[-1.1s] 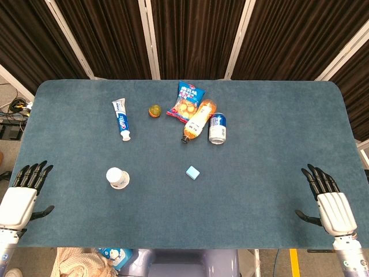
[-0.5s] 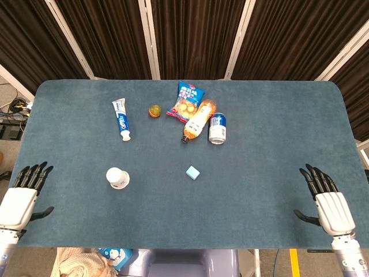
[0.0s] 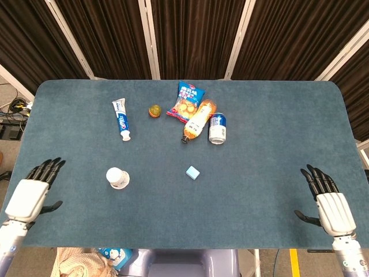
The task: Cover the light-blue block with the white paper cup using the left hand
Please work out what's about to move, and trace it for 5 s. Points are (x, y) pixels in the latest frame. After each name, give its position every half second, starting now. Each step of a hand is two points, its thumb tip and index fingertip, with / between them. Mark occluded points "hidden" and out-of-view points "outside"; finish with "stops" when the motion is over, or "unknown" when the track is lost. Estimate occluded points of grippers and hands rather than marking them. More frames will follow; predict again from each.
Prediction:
white paper cup: (118, 178) (118, 178) (118, 178) (119, 179) (130, 176) (158, 166) (185, 166) (191, 169) (192, 171) stops
left robot hand: (62, 202)/(65, 161) (87, 192)/(97, 154) (106, 189)/(118, 156) (115, 191)/(125, 165) (128, 186)/(137, 164) (155, 176)/(165, 154) (183, 176)/(195, 156) (189, 179)/(201, 159) (190, 181)/(205, 157) (180, 181)/(199, 150) (129, 178)/(139, 141)

